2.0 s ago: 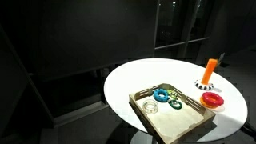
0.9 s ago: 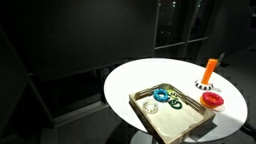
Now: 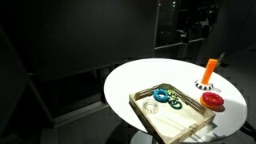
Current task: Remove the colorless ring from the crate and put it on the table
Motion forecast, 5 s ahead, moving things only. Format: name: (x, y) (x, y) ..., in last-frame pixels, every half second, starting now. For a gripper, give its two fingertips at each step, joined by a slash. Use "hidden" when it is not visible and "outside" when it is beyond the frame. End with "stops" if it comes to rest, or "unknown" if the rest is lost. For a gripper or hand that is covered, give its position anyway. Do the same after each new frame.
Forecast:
gripper: (205, 38)/(187, 43) (200, 46)/(182, 52) (197, 50)/(179, 55) (182, 66)/(165, 69) (174, 79)/(157, 82) (173, 90)/(158, 93) (173, 93)/(158, 96) (174, 96)/(159, 100) (172, 99)/(157, 103) (168, 99)/(153, 103) (166, 100)/(152, 105)

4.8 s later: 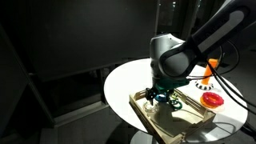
clear plastic ring: (150, 106) (150, 105) (150, 104) (153, 102) (164, 94) (176, 88) (189, 87) (195, 87) (193, 88) (192, 90) (191, 91)
gripper: (167, 100)/(152, 104) (166, 101)/(152, 105) (160, 103)/(154, 105) (158, 99)/(154, 100) (167, 91)/(163, 92) (184, 87)/(180, 88) (199, 88)/(194, 88) (204, 87)/(199, 87) (201, 88)/(196, 88) (199, 91)/(194, 91) (199, 91)/(193, 91)

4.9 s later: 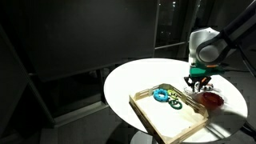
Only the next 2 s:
gripper: (199, 91)/(194, 91) (202, 91)/(190, 91) (201, 88)/(185, 89) (199, 85)/(183, 87) (202, 79)/(186, 83)

